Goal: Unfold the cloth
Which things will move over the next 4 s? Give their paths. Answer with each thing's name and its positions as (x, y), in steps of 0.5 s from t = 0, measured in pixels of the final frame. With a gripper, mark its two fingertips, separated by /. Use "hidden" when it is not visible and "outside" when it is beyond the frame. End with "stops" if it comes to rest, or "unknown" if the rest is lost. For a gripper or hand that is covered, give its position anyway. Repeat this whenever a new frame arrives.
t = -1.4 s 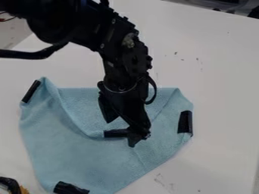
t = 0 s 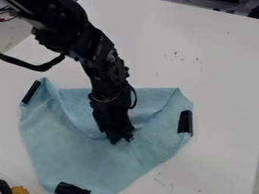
light blue cloth: (98, 134) (99, 132) (99, 130) (100, 128) (100, 125) (100, 122) stops
black robot gripper: (116, 143)/(113, 139) (115, 124)/(112, 121) (114, 106)/(111, 103) (114, 89)/(110, 86) (114, 78)/(110, 75) (113, 67)/(111, 63) (112, 63)/(107, 55) (111, 60)/(100, 43) (111, 55)/(101, 38)

